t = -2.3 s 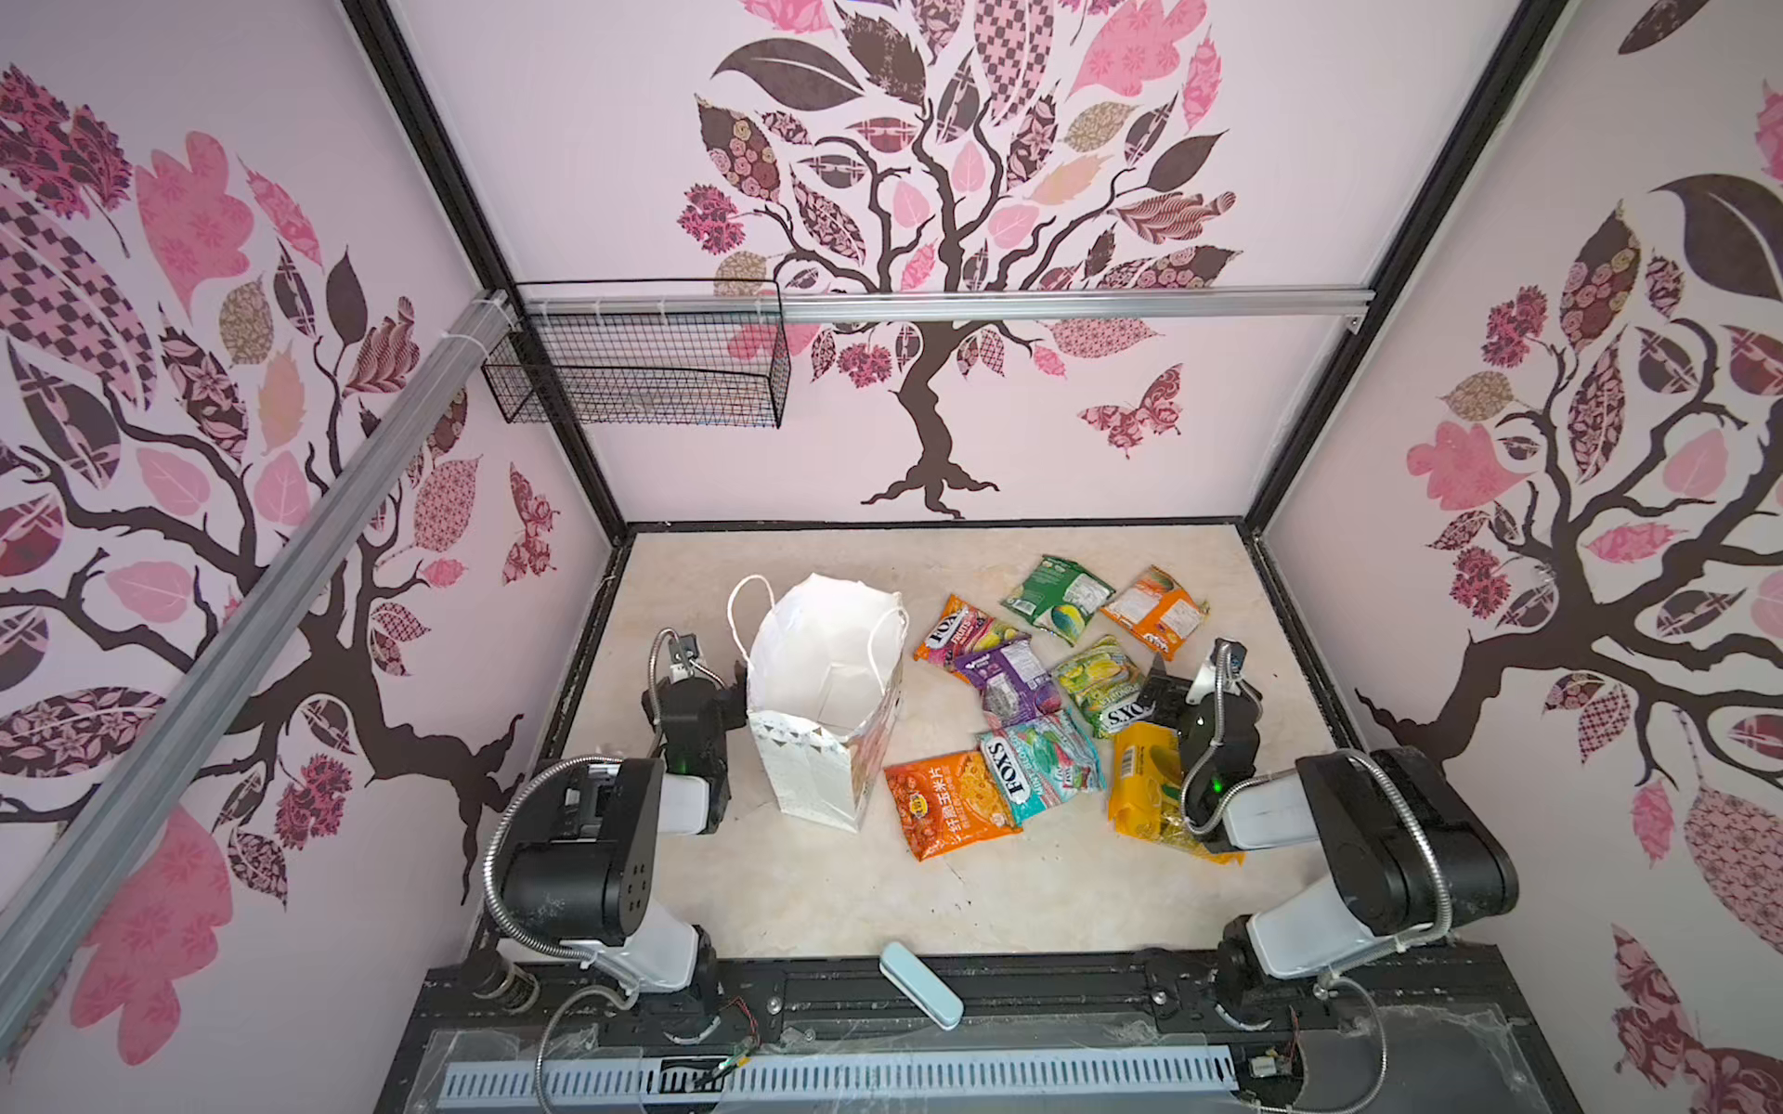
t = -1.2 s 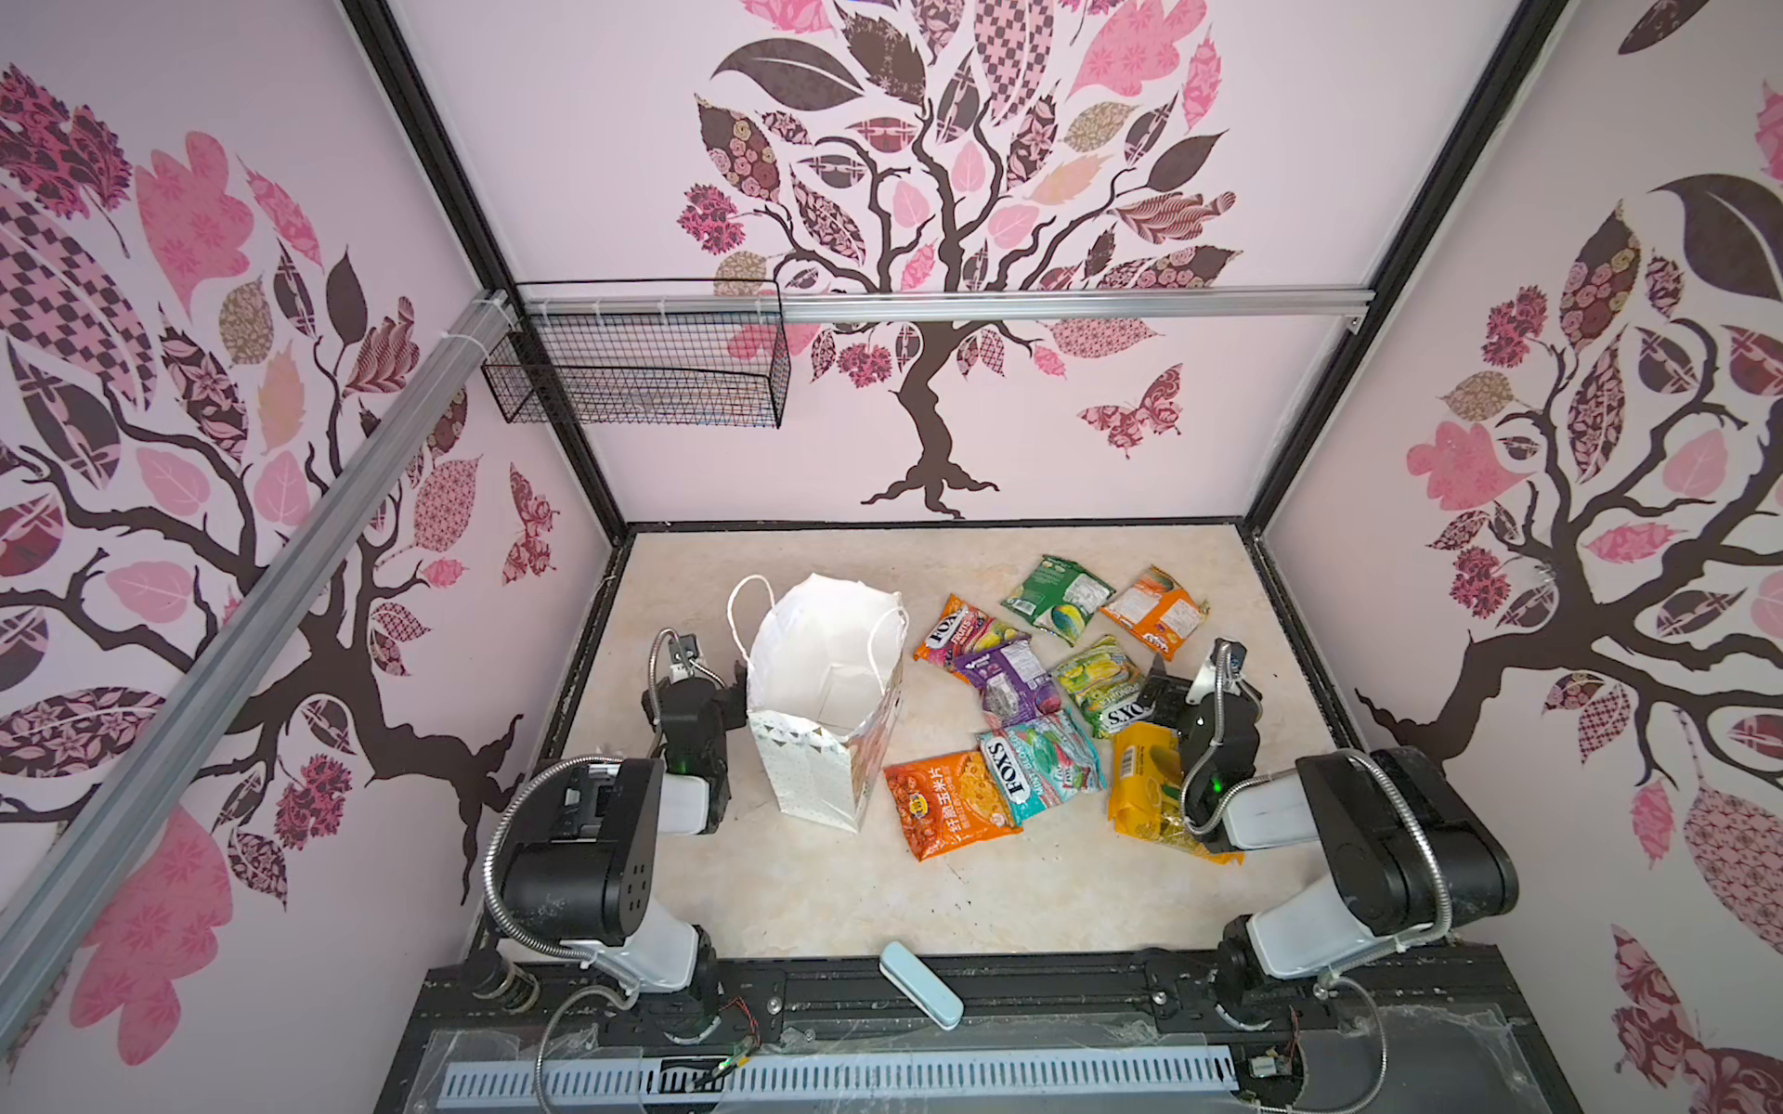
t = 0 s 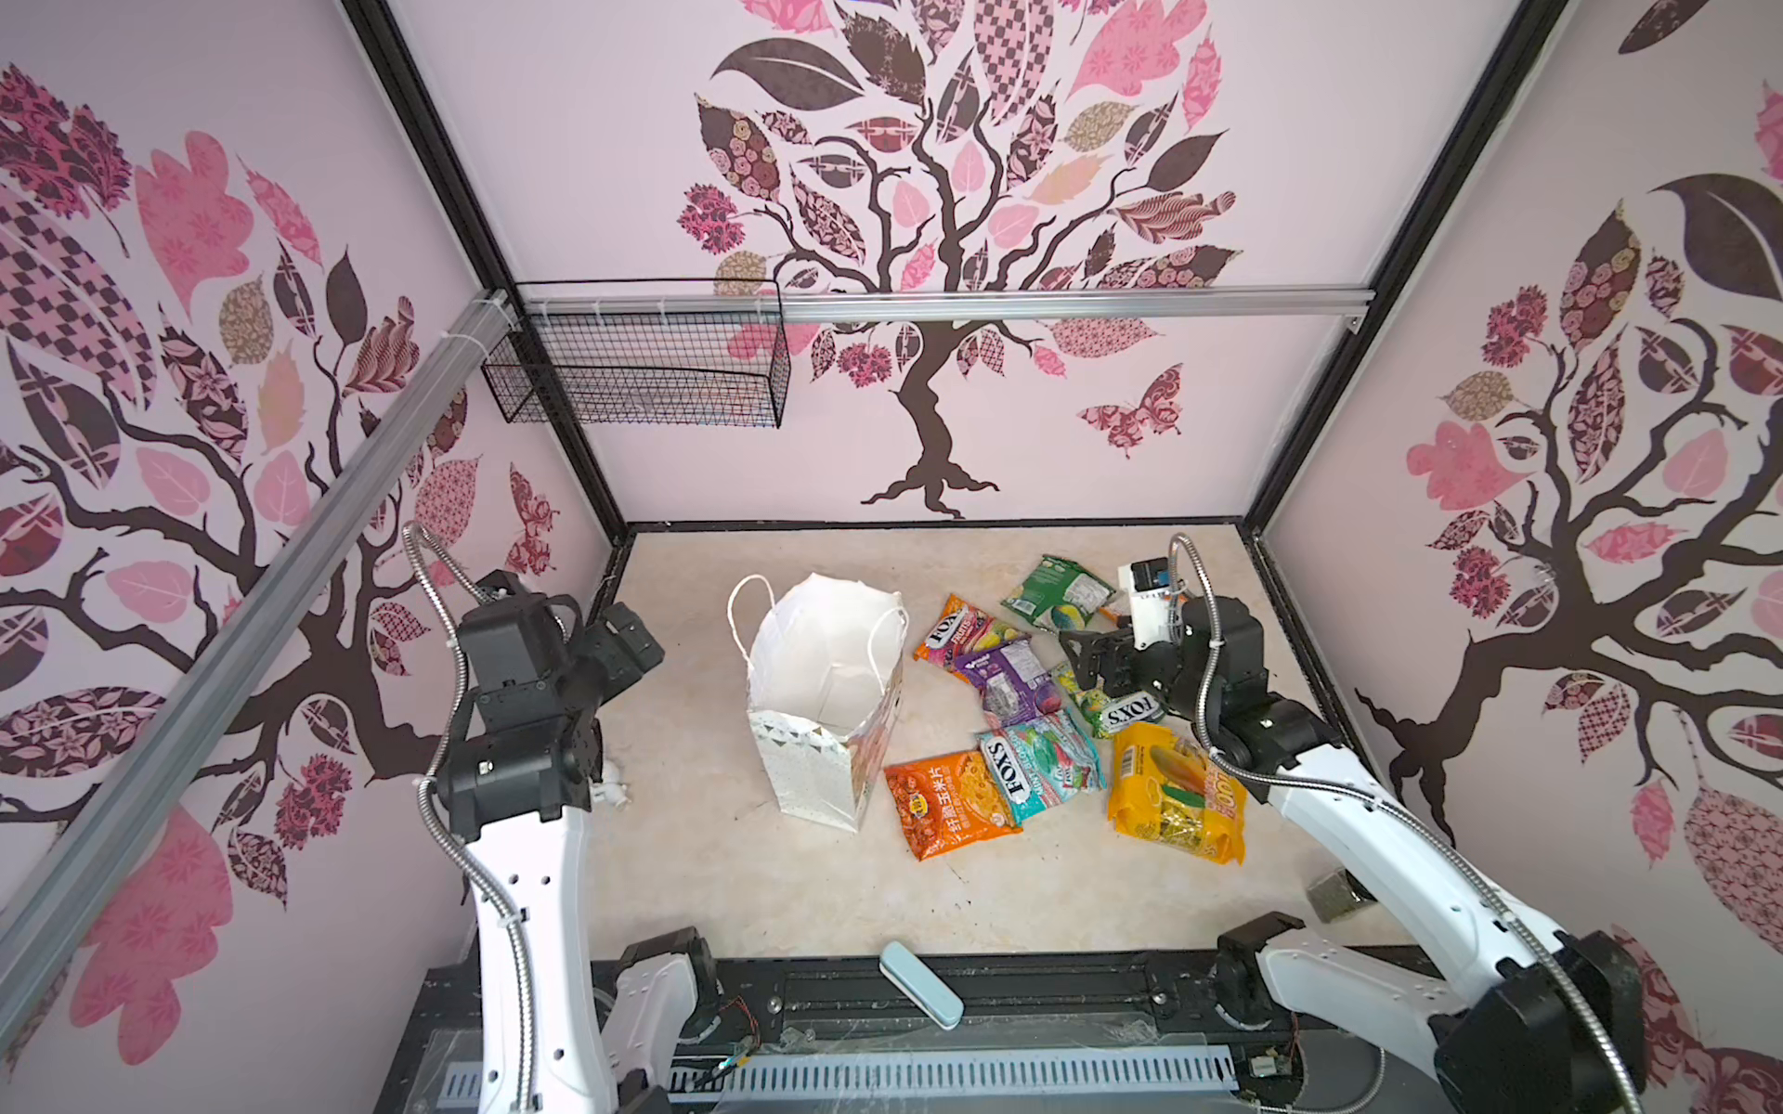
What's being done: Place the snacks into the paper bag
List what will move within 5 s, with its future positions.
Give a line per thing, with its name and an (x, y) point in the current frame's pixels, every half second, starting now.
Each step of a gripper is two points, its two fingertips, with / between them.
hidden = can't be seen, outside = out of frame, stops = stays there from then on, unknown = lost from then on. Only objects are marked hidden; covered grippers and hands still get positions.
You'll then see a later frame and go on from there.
purple snack packet: (1006, 680) (1006, 680) (1006, 680) (1006, 680) (1006, 680) (1006, 680) (1006, 680) (1006, 680) (1006, 677) (1007, 664) (1004, 641)
left gripper: (624, 604)/(663, 649) (708, 626)/(720, 666) (763, 625)/(759, 659) (780, 618)/(769, 649) (777, 621)/(766, 646) (752, 621)/(749, 635) stops
right gripper: (1073, 677)/(1061, 638) (1012, 721)/(1000, 686) (997, 715)/(986, 681) (992, 707)/(984, 674) (995, 705)/(984, 671) (997, 693)/(989, 660) (995, 693)/(984, 663) (995, 686)/(987, 669) (996, 676)/(991, 667) (1006, 658)/(1002, 649) (1012, 630)/(1008, 621)

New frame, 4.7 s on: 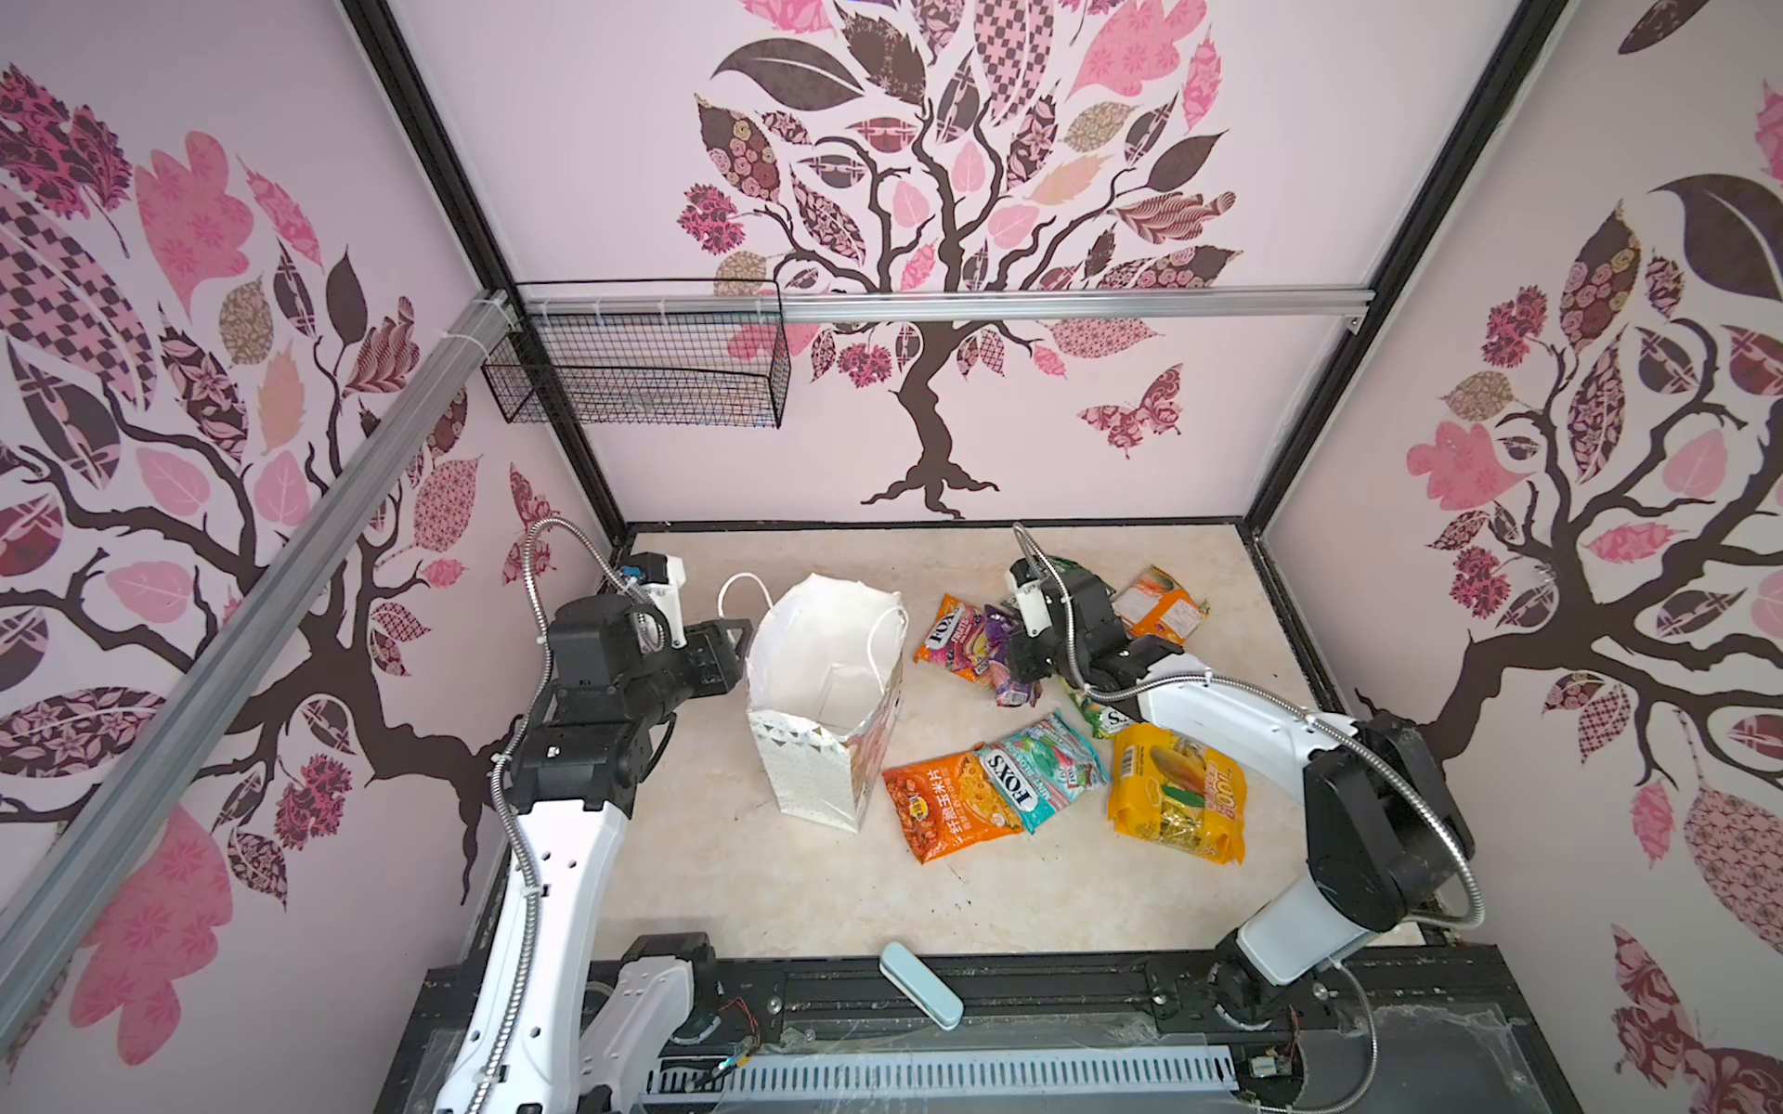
purple snack packet: (1008, 654) (1001, 629) (987, 575) (956, 527) (894, 541) (844, 593) (836, 627) (844, 632) (849, 633) (834, 692) (831, 696)
right gripper: (1014, 646)/(1011, 638) (1010, 616)/(1005, 606) (1002, 557)/(999, 546) (973, 506)/(970, 495) (904, 516)/(902, 505) (846, 565)/(846, 554) (837, 600)/(839, 588) (847, 610)/(850, 599) (849, 608)/(853, 596) (844, 618)/(866, 593) (881, 606)/(907, 579)

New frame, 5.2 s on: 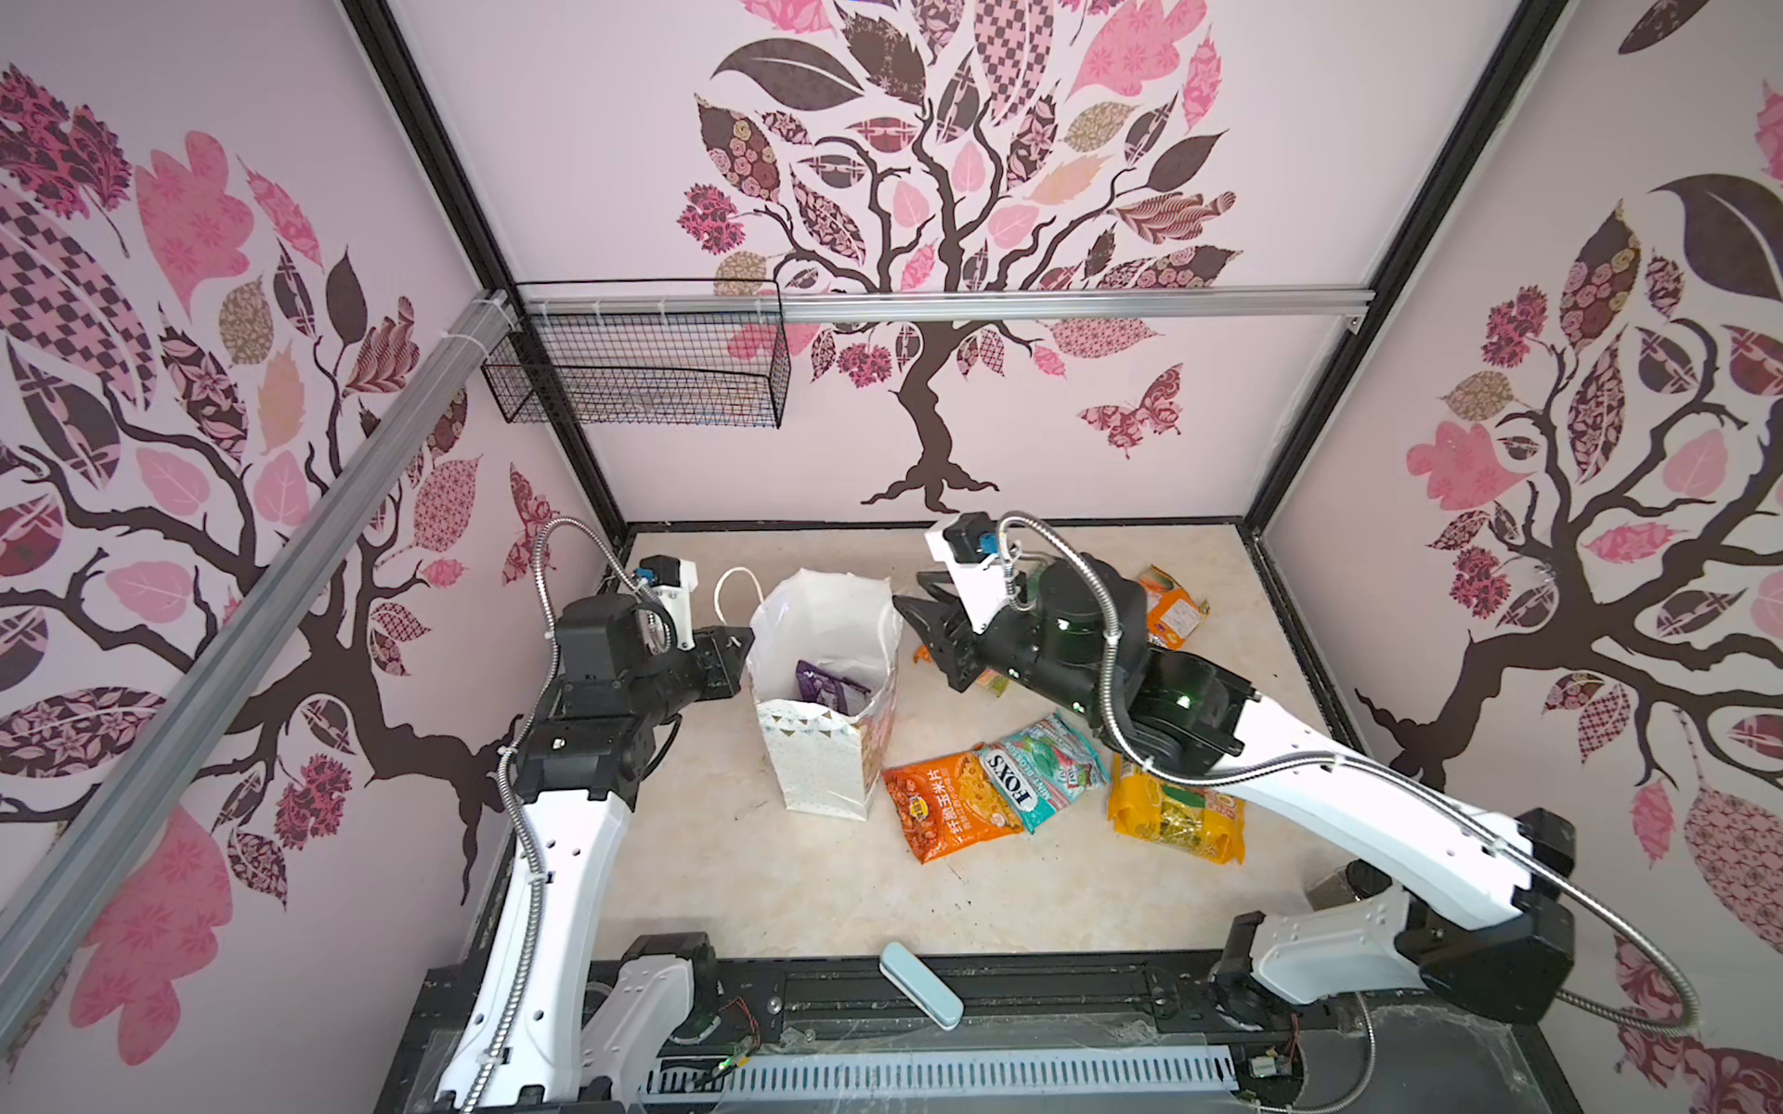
teal Fox's candy packet: (1042, 769) (1042, 769) (1042, 769) (1042, 769) (1042, 769) (1042, 768) (1042, 763) (1036, 747) (1018, 720) (997, 674) (982, 619)
right gripper: (894, 602)/(922, 574) (951, 732)/(966, 696) (981, 790)/(983, 751) (988, 793)/(986, 754) (986, 798)/(985, 760) (986, 796)/(982, 764) (986, 785)/(982, 766) (998, 769)/(997, 758) (1020, 748)/(1020, 737) (1015, 702)/(1015, 691) (1002, 644)/(1003, 633)

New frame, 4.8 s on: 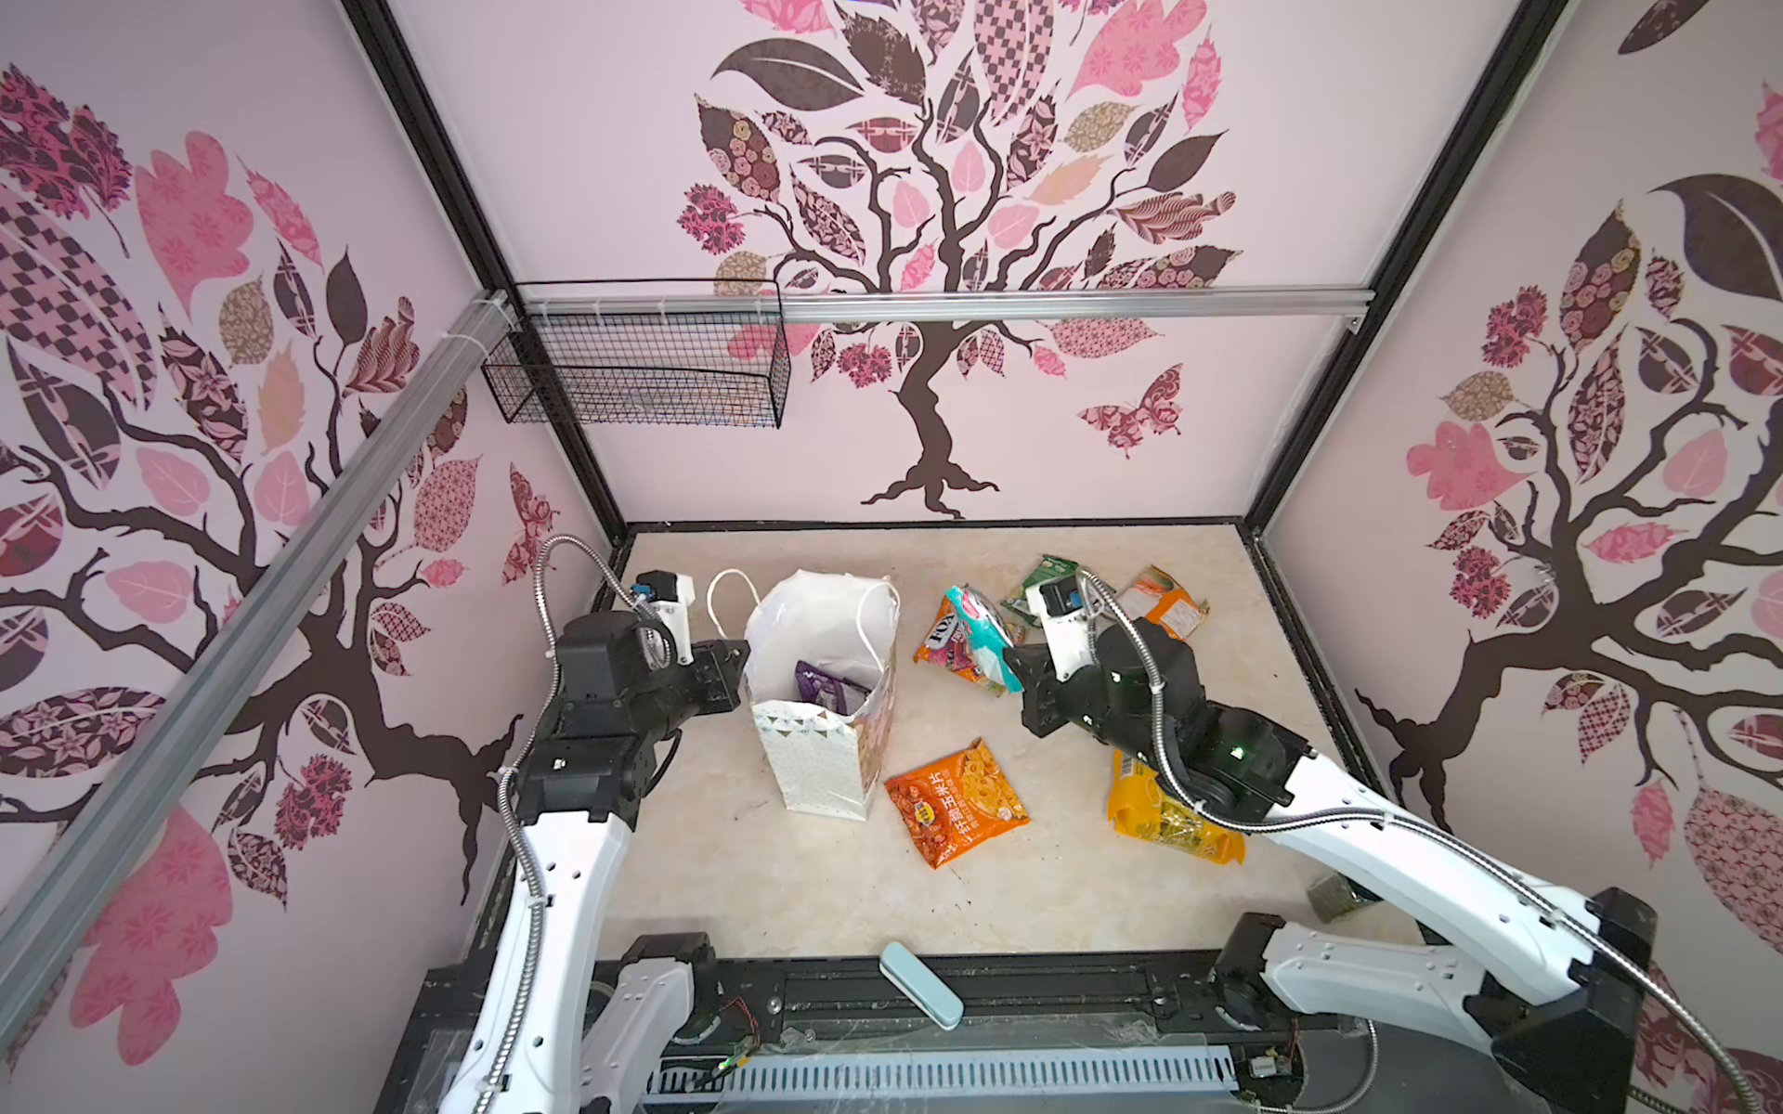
teal Fox's candy packet: (984, 638) (965, 593) (905, 581) (870, 581) (804, 610) (794, 615) (796, 608) (813, 635) (802, 685) hidden hidden
right gripper: (1006, 663)/(1006, 652) (984, 619)/(986, 608) (932, 611)/(935, 600) (884, 612)/(887, 603) (815, 638)/(818, 627) (796, 637)/(799, 628) (796, 629)/(799, 621) (811, 642)/(816, 629) (799, 660)/(809, 632) (824, 646)/(842, 621) (945, 648)/(972, 623)

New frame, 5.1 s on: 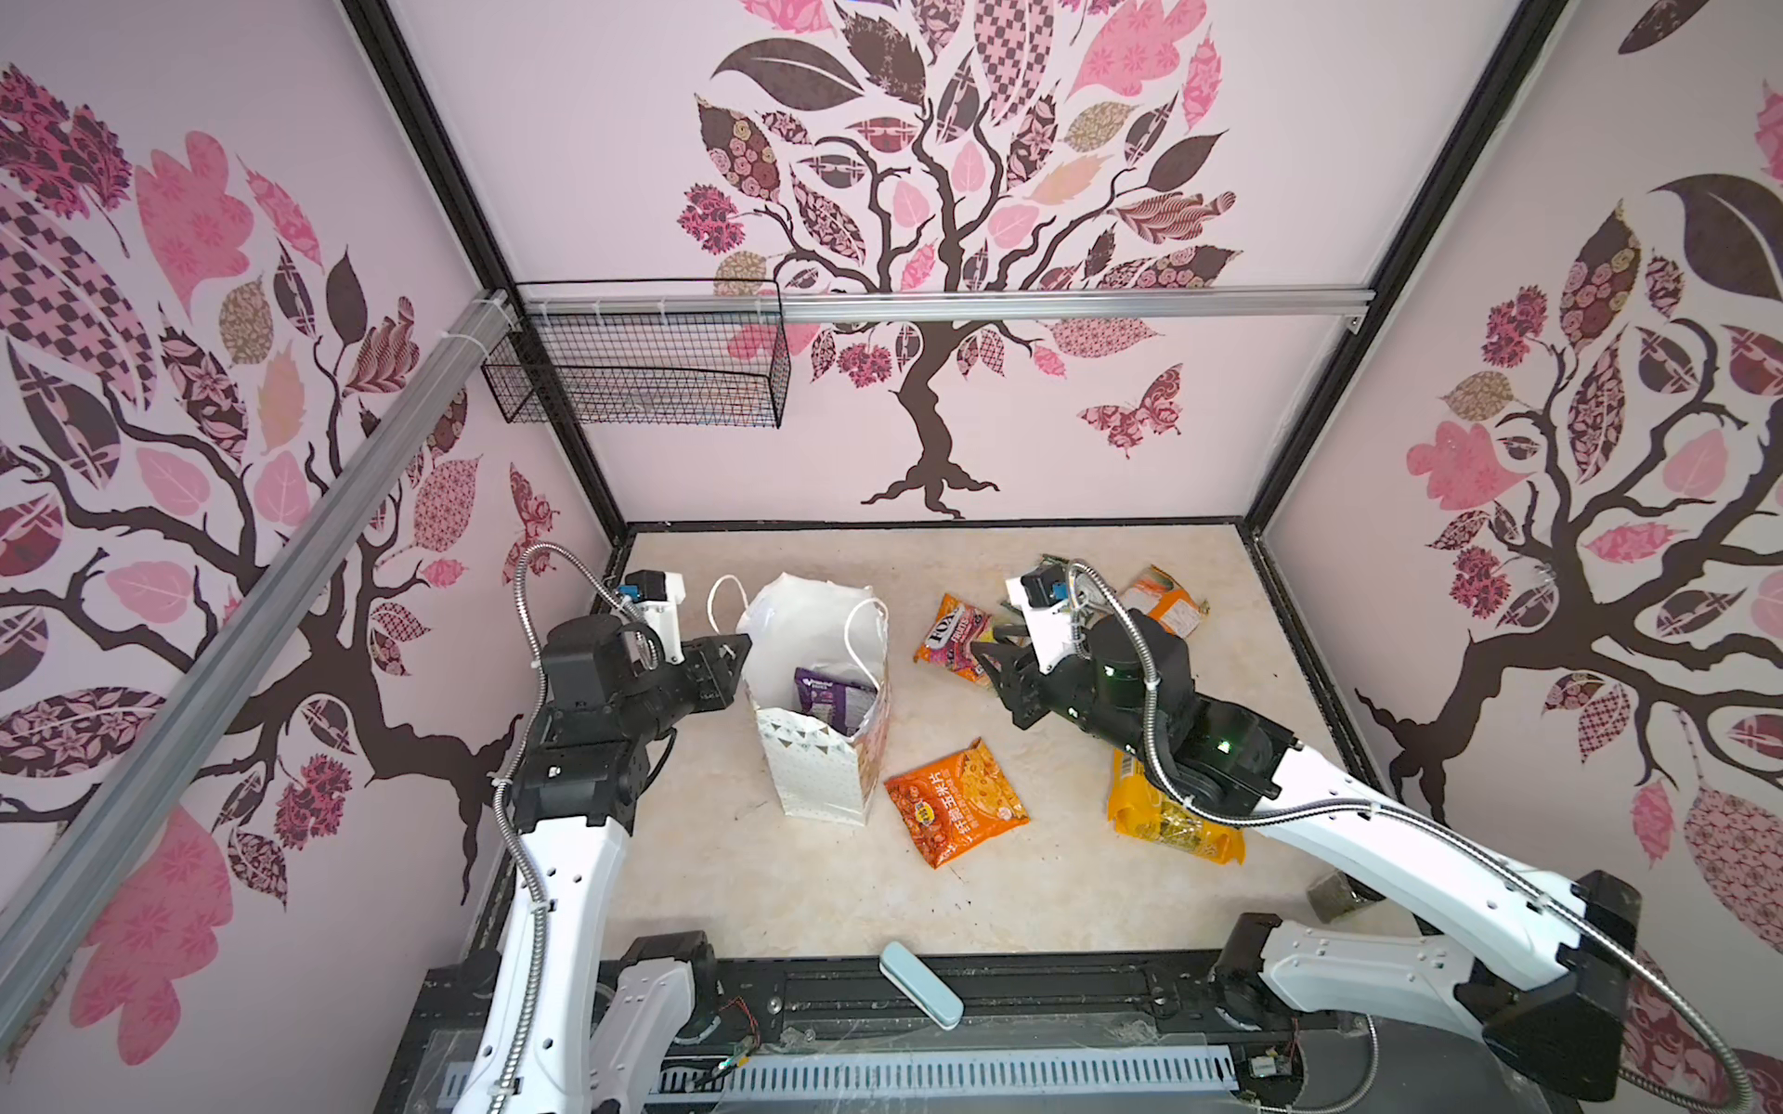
large orange snack packet: (956, 802) (956, 802) (956, 802) (956, 802) (956, 802) (956, 802) (956, 802) (953, 802) (949, 802) (945, 802) (944, 760)
right gripper: (969, 649)/(997, 624) (995, 699)/(1022, 682) (978, 748)/(1002, 725) (978, 774)/(992, 744) (980, 788)/(991, 752) (979, 784)/(988, 751) (982, 775)/(985, 751) (979, 769)/(982, 755) (977, 766)/(980, 755) (975, 763)/(978, 755) (961, 725)/(964, 716)

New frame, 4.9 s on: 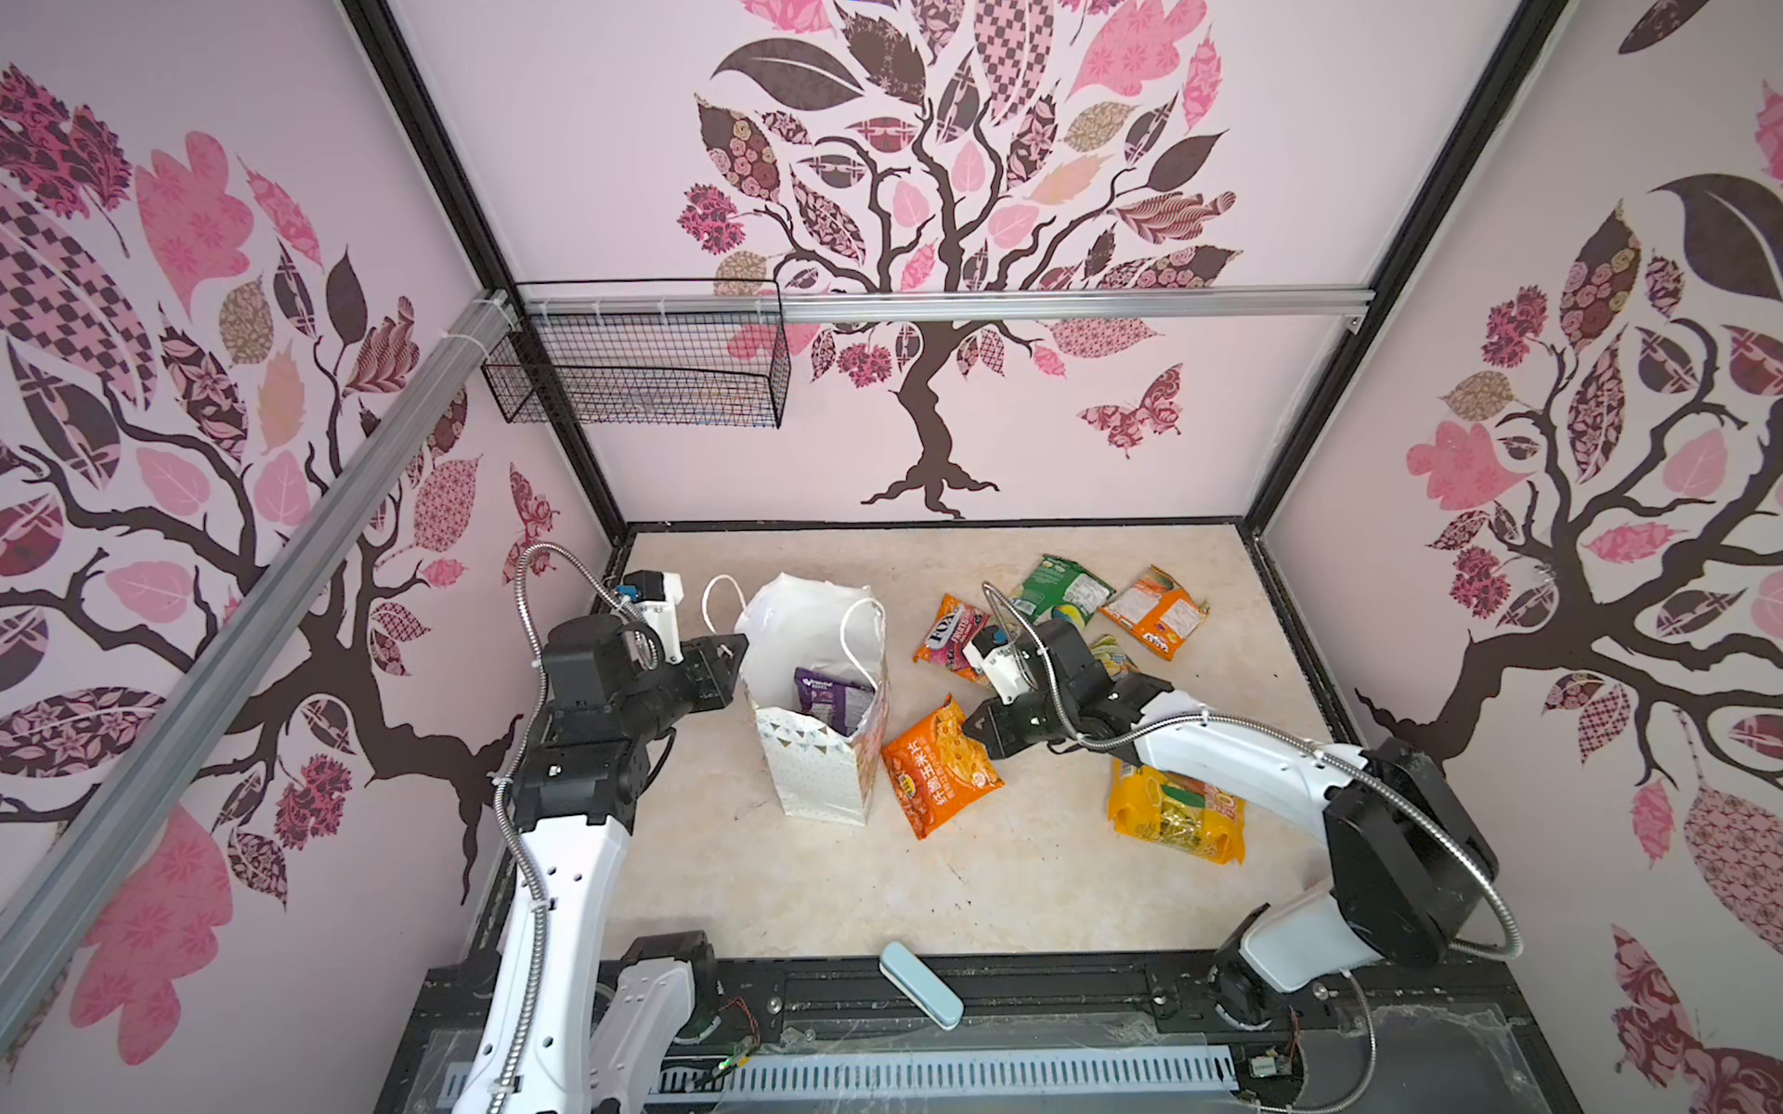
large orange snack packet: (942, 769) (956, 727) (944, 680) (935, 617) (933, 553) (908, 516) (835, 564) (827, 598) (827, 631) (826, 649) (819, 677)
right gripper: (961, 730)/(964, 721) (961, 705)/(964, 696) (956, 660)/(958, 652) (956, 600)/(958, 589) (962, 541)/(965, 530) (952, 506)/(954, 495) (895, 540)/(898, 530) (861, 581)/(866, 572) (860, 609)/(866, 598) (852, 628)/(858, 617) (841, 654)/(847, 643)

